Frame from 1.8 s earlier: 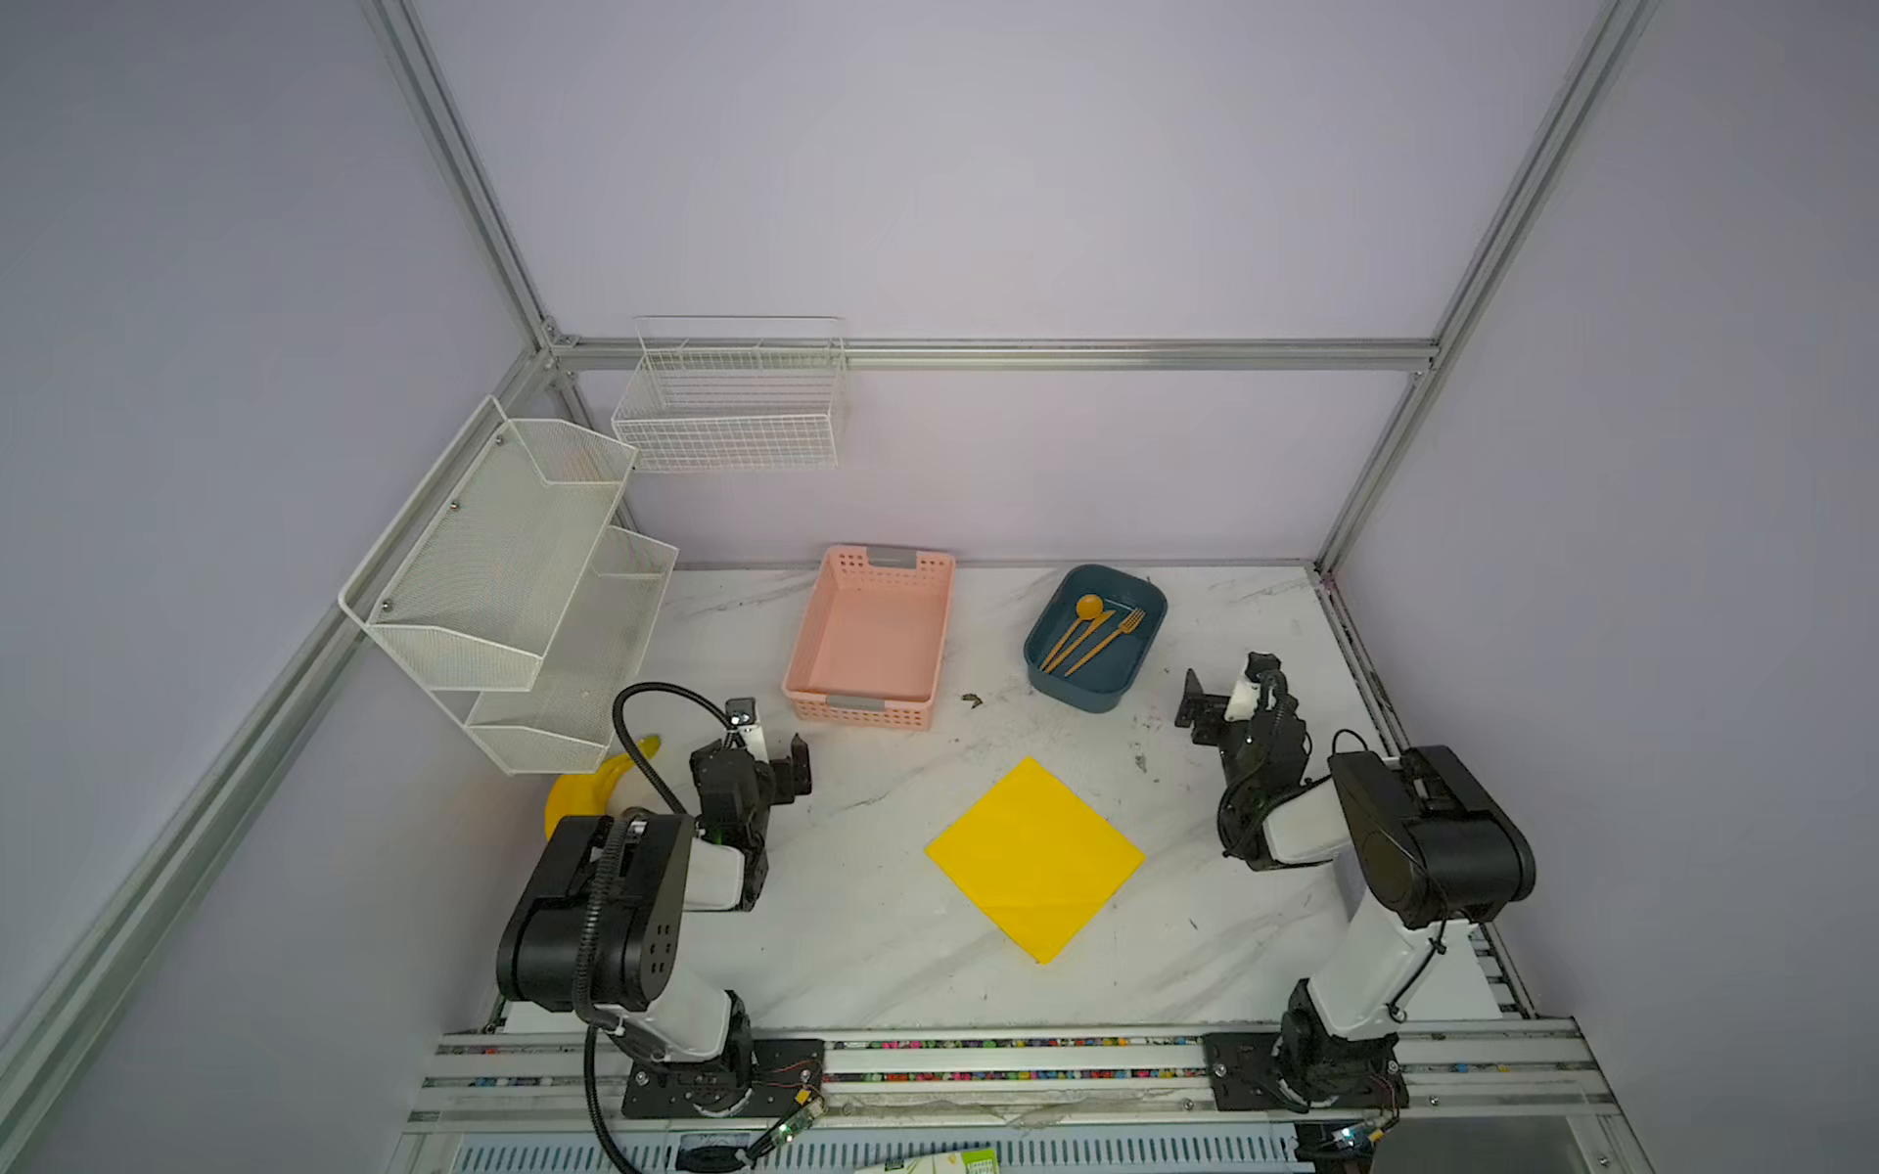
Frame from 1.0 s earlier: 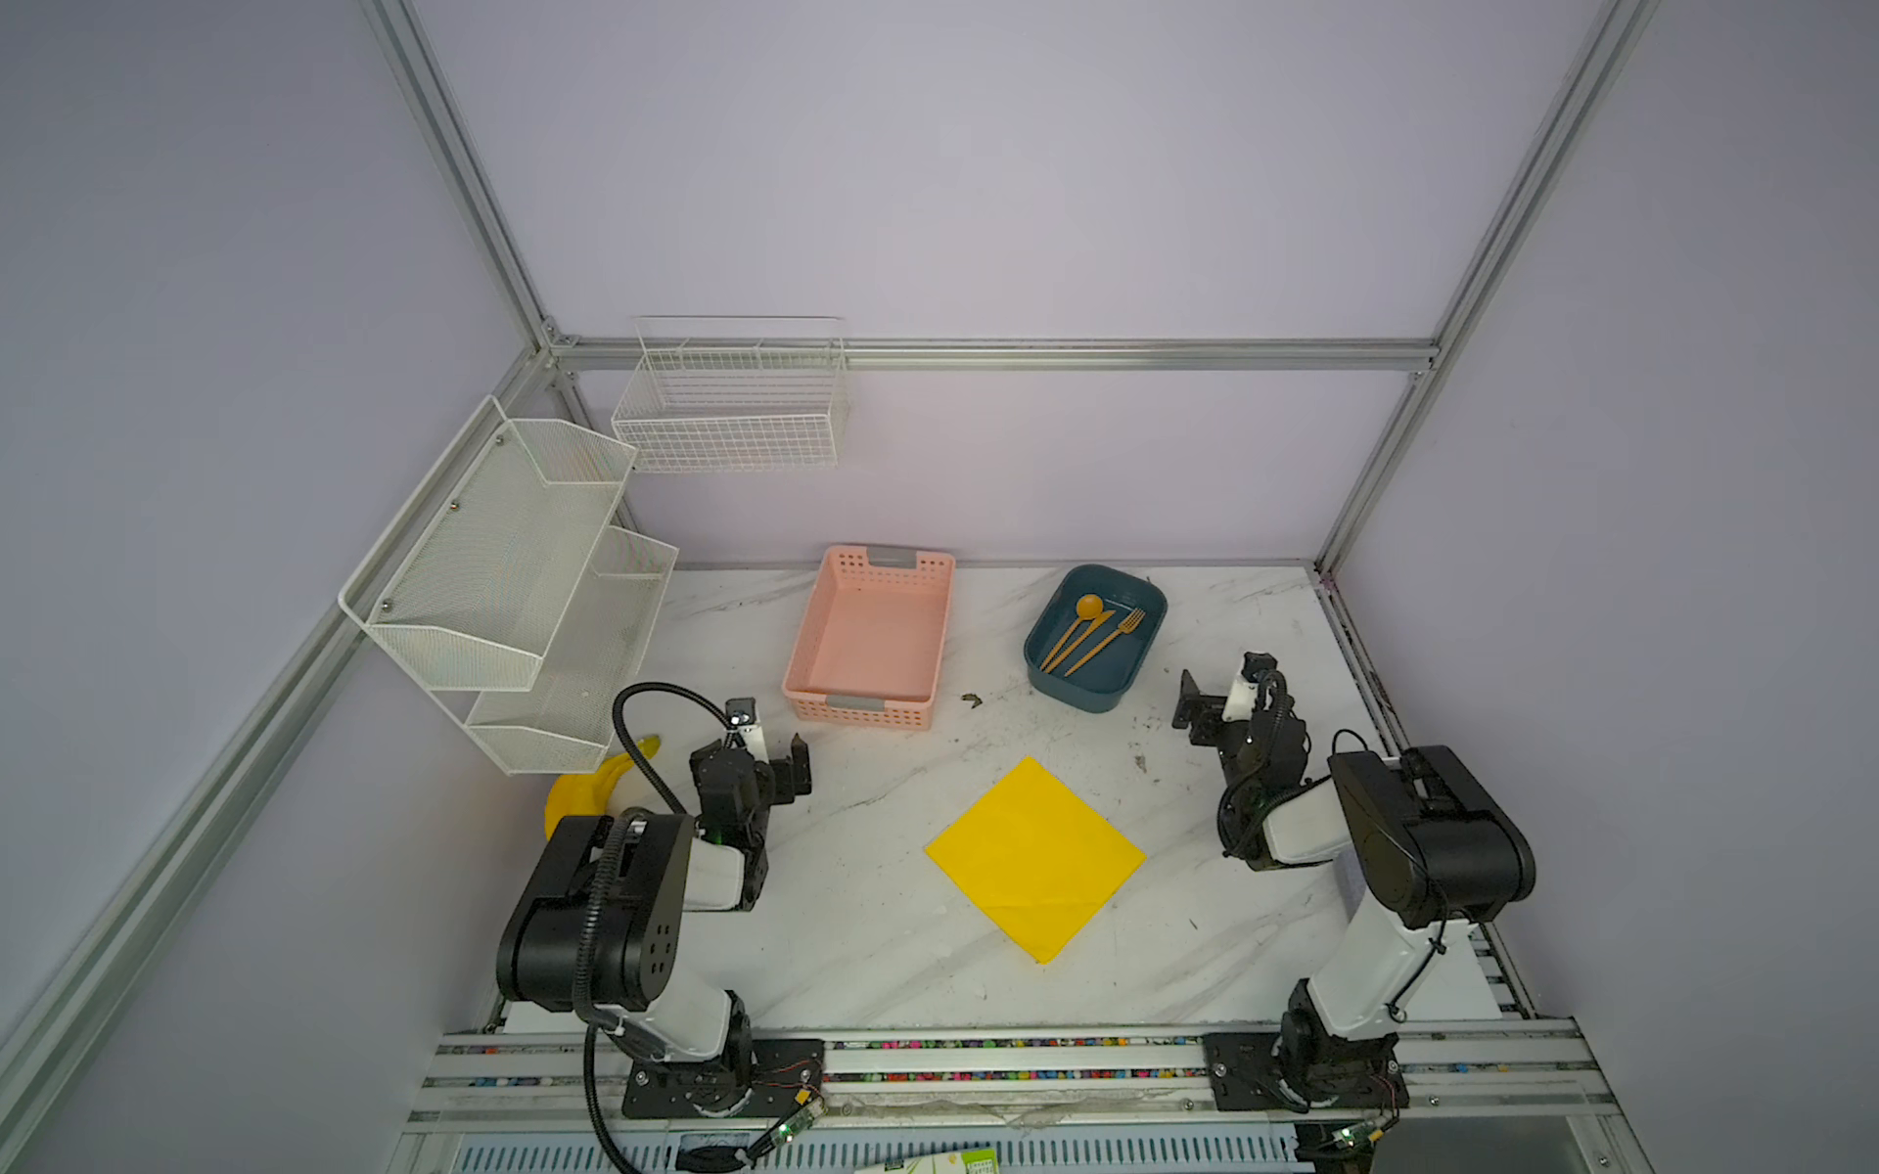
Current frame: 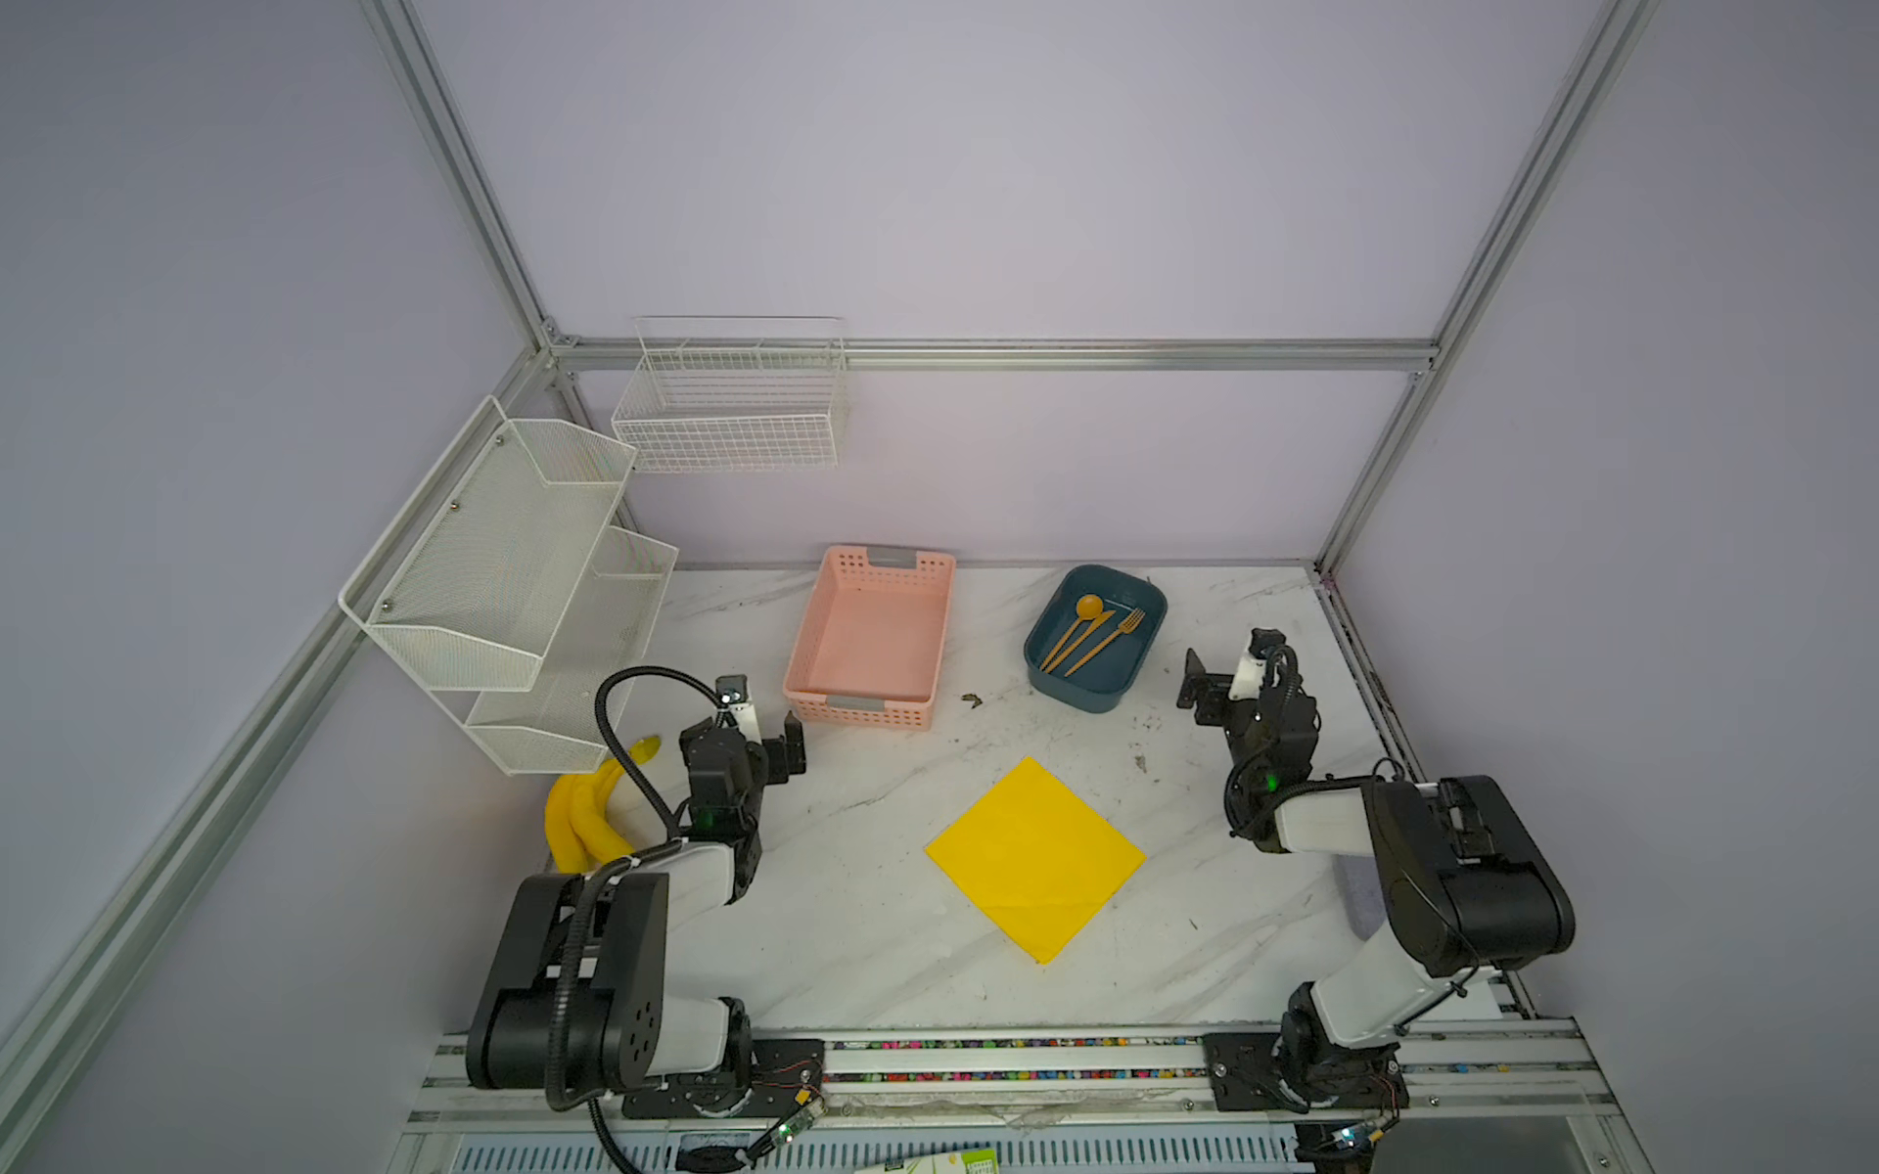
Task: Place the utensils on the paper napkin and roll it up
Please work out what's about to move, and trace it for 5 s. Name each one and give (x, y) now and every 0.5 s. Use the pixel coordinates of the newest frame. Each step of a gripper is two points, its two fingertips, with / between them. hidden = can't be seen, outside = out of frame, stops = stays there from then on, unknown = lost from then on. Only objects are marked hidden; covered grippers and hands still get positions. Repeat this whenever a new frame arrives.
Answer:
robot's left gripper: (715, 719)/(789, 716) (734, 674)/(808, 667) (783, 686)/(847, 681) (808, 695)/(868, 696) stops
robot's right gripper: (1190, 651)/(1258, 654) (1156, 609)/(1204, 616) (1057, 654)/(1094, 658) (1018, 763)/(1051, 762) (1008, 795)/(1037, 797) (1016, 805)/(1045, 807) (1021, 795)/(1051, 795) (1032, 795)/(1063, 795) (1022, 737)/(1051, 739) (1071, 627)/(1094, 634) (1063, 653)/(1096, 665)

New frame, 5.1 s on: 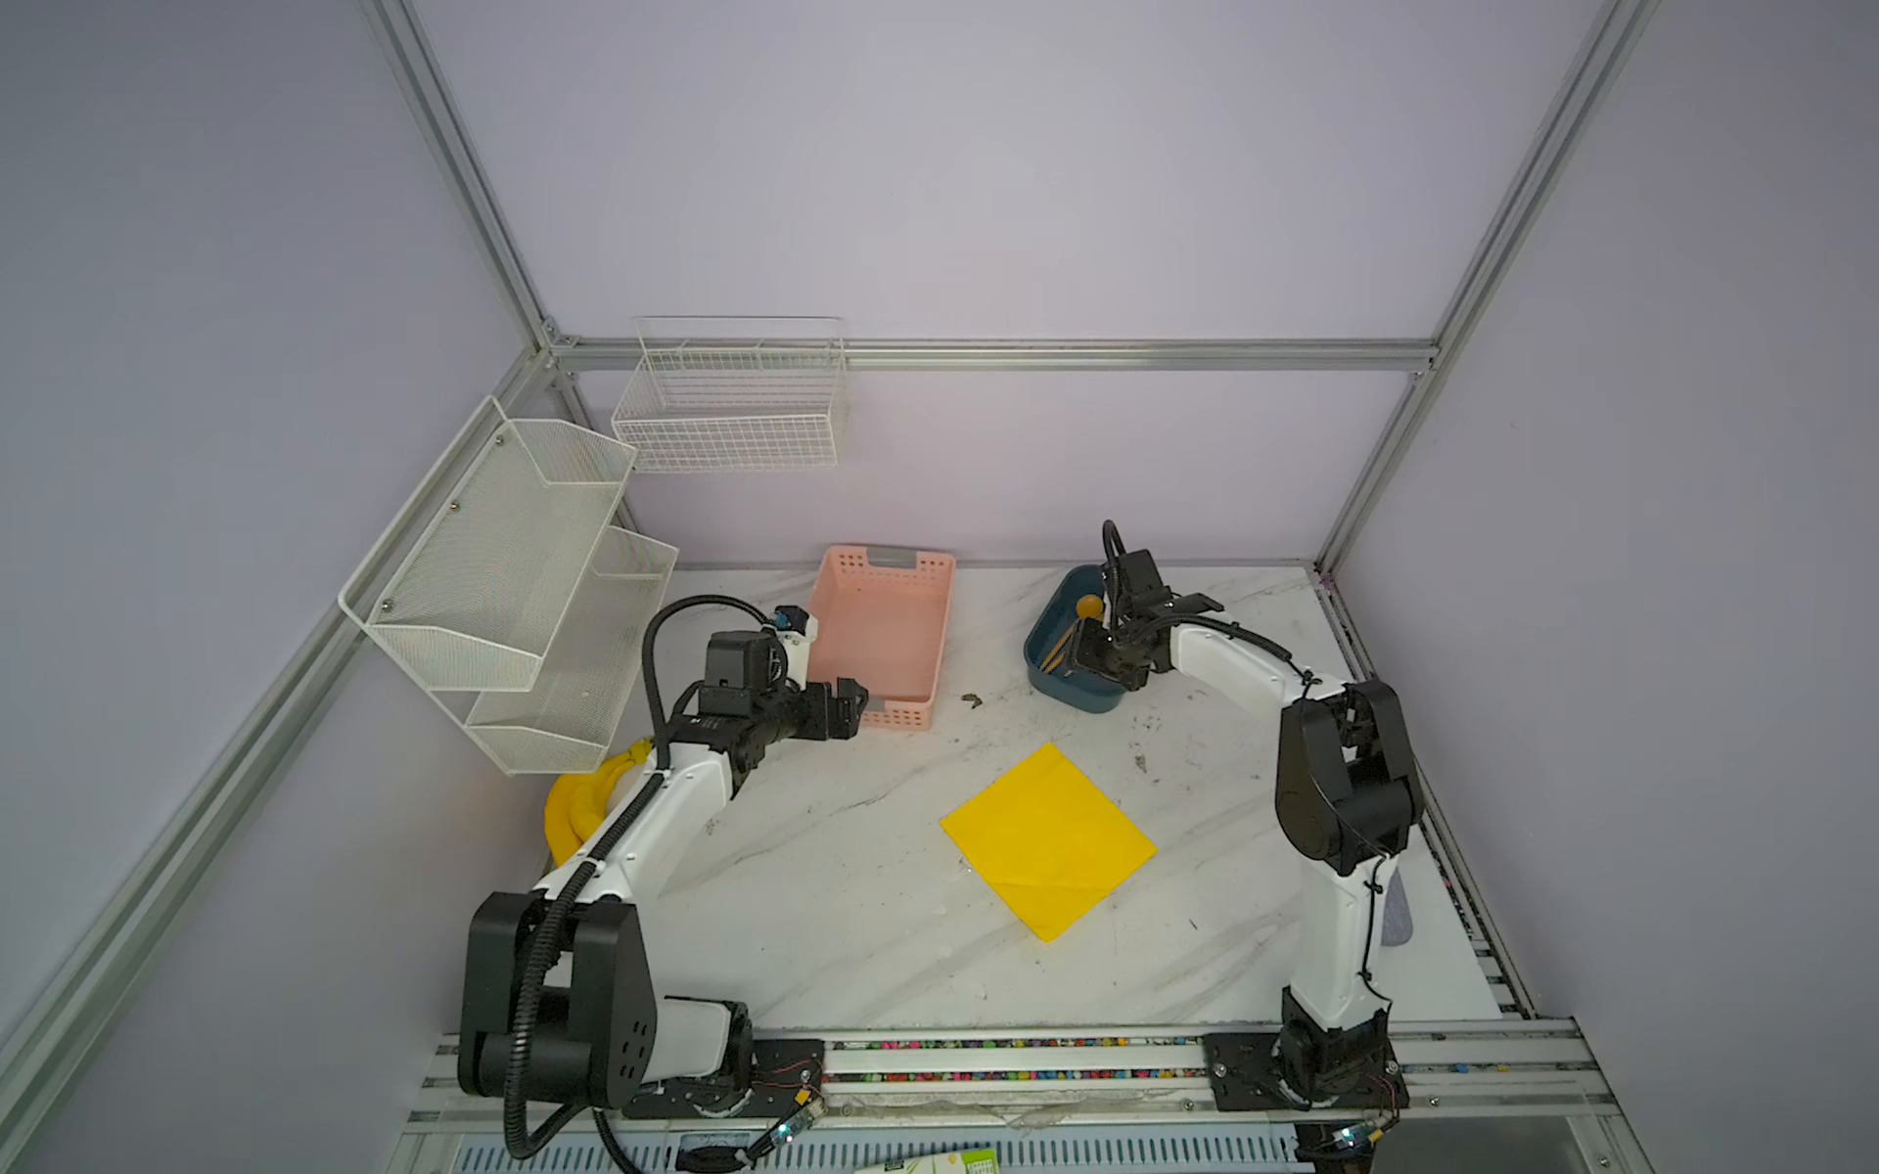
teal plastic tray: (1095, 637) (1101, 649) (1111, 651) (1121, 653) stops
robot's right gripper: (1065, 658)/(1100, 671) (1086, 674)/(1128, 689) (1127, 666)/(1175, 682) (1133, 642)/(1175, 655) (1098, 636)/(1124, 643) (1082, 643)/(1095, 645) (1082, 645)/(1091, 646) (1081, 650)/(1090, 652) stops

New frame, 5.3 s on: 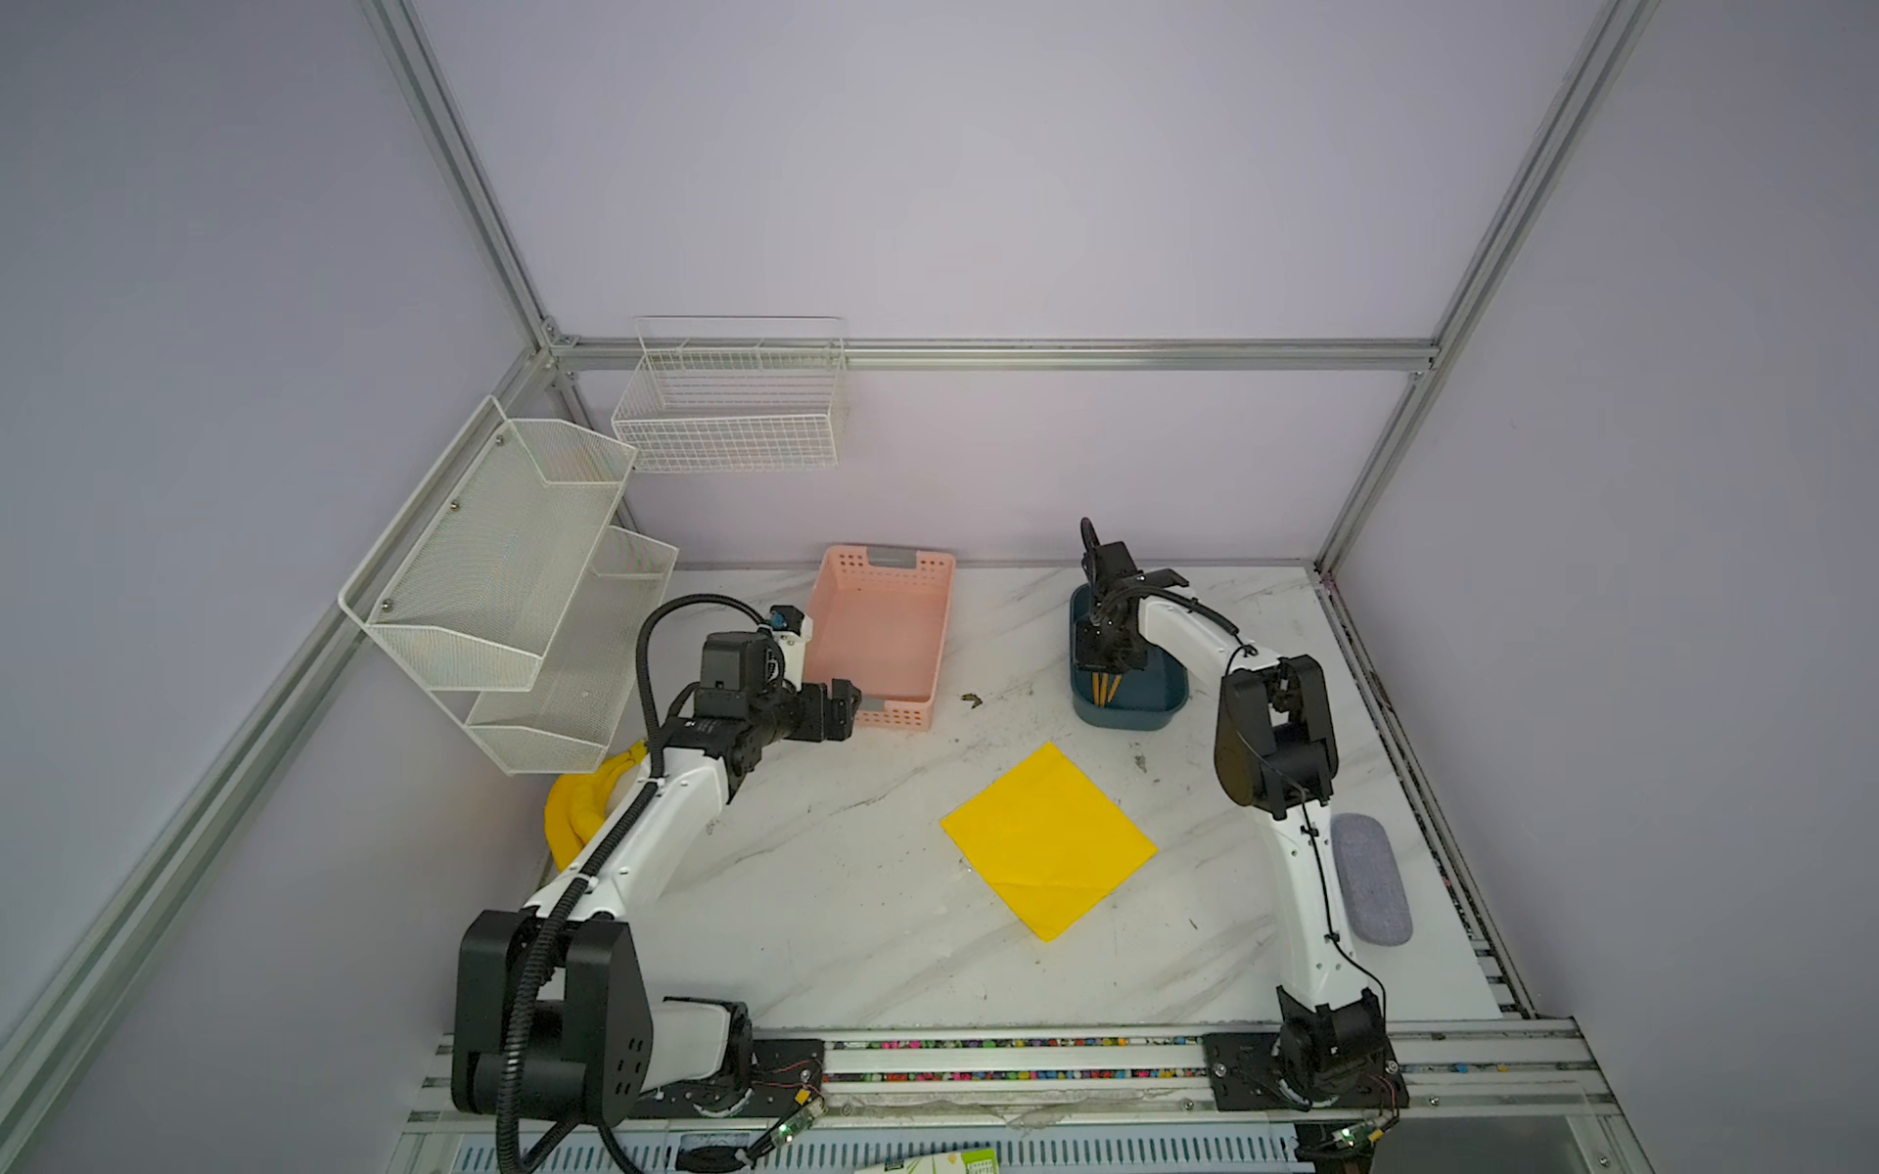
orange spoon: (1098, 652) (1098, 652) (1098, 652) (1098, 652) (1098, 652) (1101, 649) (1105, 646) (1109, 643) (1081, 674) (1051, 734) (1033, 795)
robot's right gripper: (1093, 665)/(1097, 665) (1088, 663)/(1100, 664) (1087, 637)/(1099, 639) (1086, 652)/(1098, 654) (1089, 656)/(1100, 657) (1092, 655)/(1098, 655) (1095, 654)/(1099, 654) (1100, 623)/(1105, 624) (1080, 641)/(1085, 642) (1047, 709)/(1052, 710) (1026, 767)/(1031, 768)

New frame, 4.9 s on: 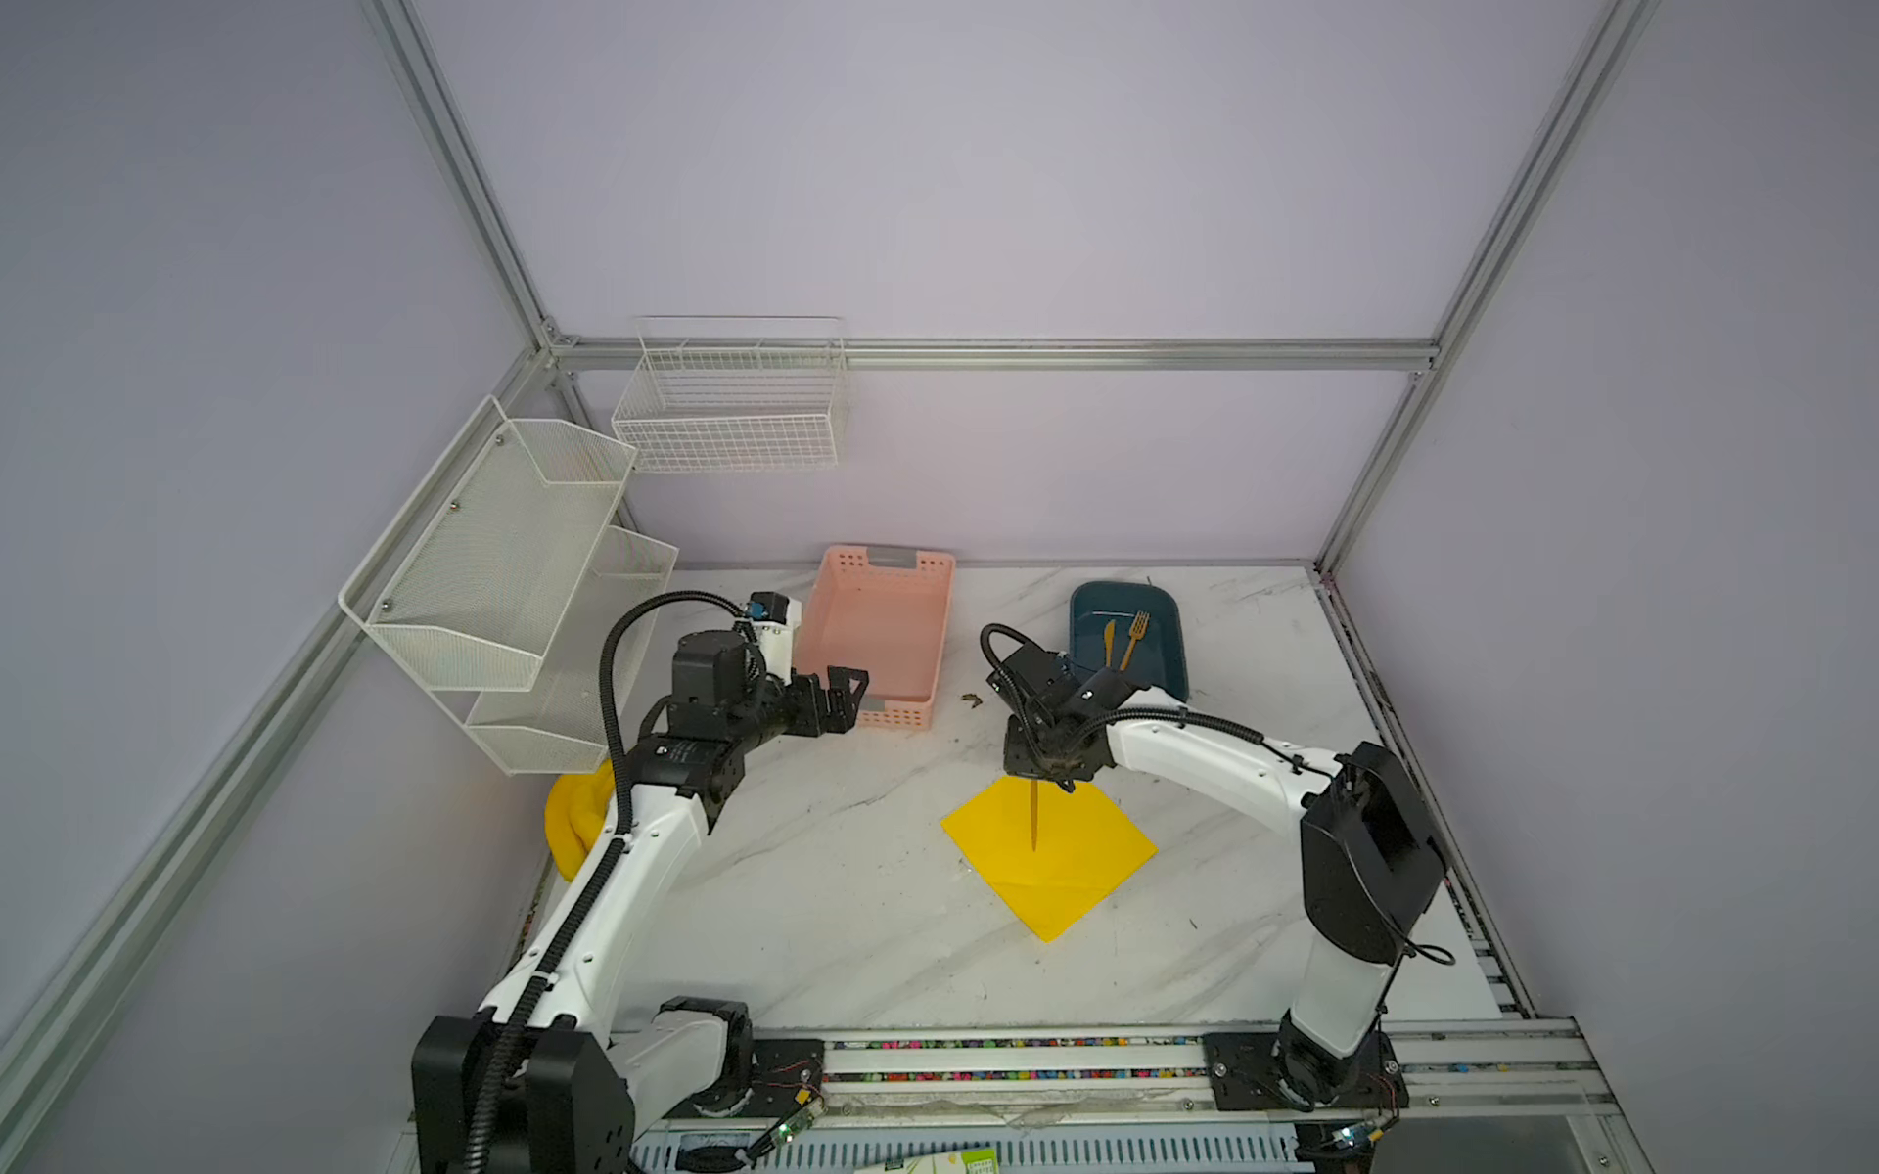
robot's right gripper: (1030, 759)/(1035, 760) (1022, 782)/(1027, 783) stops

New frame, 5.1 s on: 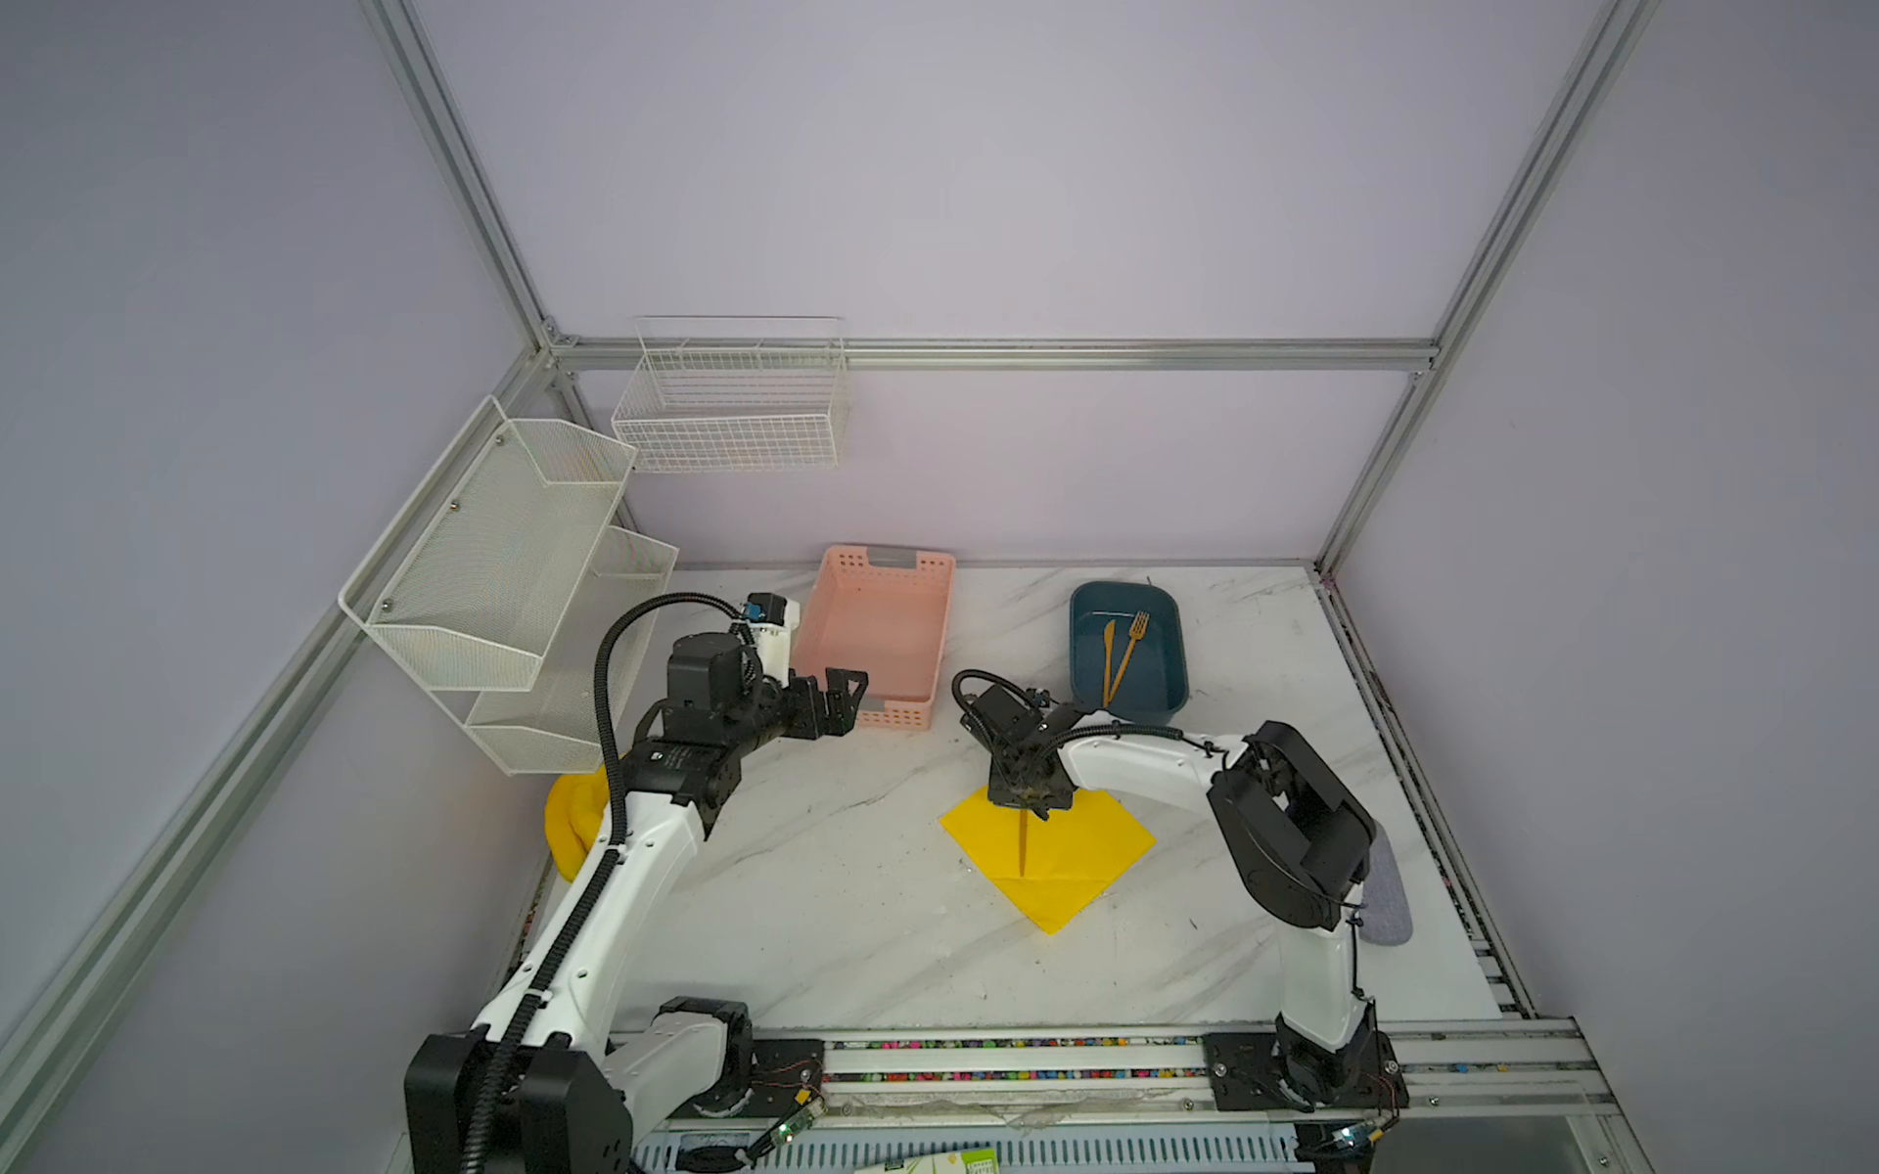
robot's right gripper: (1021, 788)/(1028, 789) (1023, 788)/(1029, 789) (1024, 788)/(1030, 789) (1020, 787)/(1033, 789) (1015, 763)/(1030, 765) (1047, 699)/(1062, 701) (1106, 652)/(1121, 655) (1133, 646)/(1146, 650) stops

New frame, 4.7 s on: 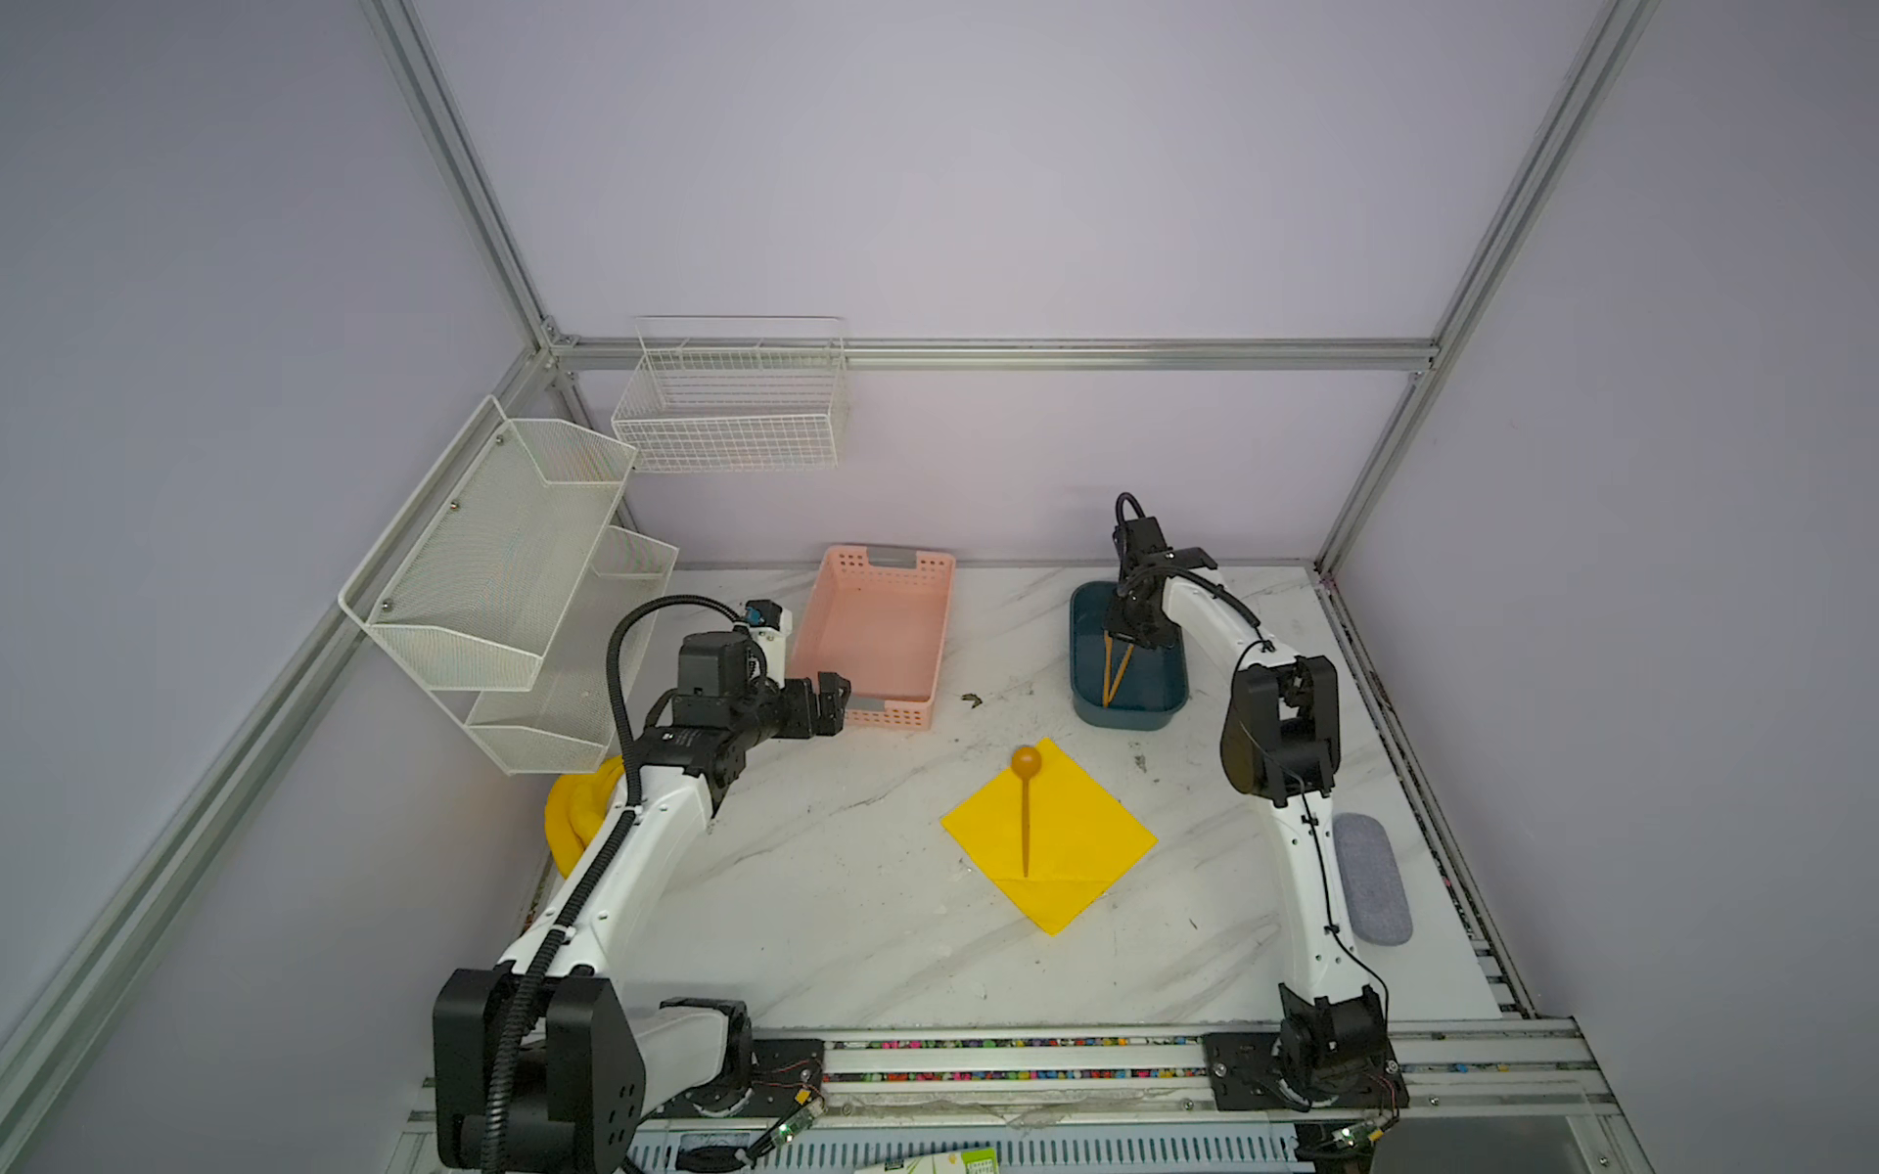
orange fork: (1127, 655) (1127, 655) (1127, 655) (1125, 657) (1126, 657) (1130, 652) (1128, 643) (1119, 643) (1107, 696) (1095, 750) (1081, 798)
robot's right gripper: (1125, 634)/(1137, 637) (1125, 643)/(1135, 645) (1125, 644)/(1134, 646) (1125, 643)/(1131, 645) (1126, 642)/(1131, 644) (1130, 636)/(1135, 637) (1126, 623)/(1131, 624) (1114, 625)/(1119, 626) (1088, 663)/(1094, 664) (1094, 704)/(1099, 705) (1075, 762)/(1081, 763)

